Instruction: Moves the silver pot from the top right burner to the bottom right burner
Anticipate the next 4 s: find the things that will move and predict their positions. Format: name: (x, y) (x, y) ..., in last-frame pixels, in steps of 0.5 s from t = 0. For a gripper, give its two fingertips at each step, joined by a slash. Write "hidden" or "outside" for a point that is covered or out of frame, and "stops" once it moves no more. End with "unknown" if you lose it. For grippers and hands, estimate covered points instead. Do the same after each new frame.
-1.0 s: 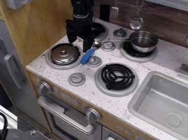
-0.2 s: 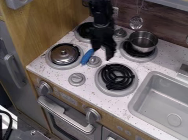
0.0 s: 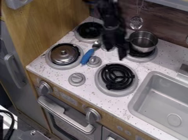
silver pot: (143, 42) (143, 42) (143, 42) (140, 43) (138, 45) (132, 51) (124, 60) (116, 70) (112, 75)
black gripper: (108, 50)/(121, 60) (129, 52)/(142, 59) (139, 46)/(151, 53) (141, 49)/(149, 55) (143, 53)/(148, 56) (140, 59)/(144, 62) (134, 68)/(138, 71) (128, 77)/(132, 80) (124, 83)/(128, 86)

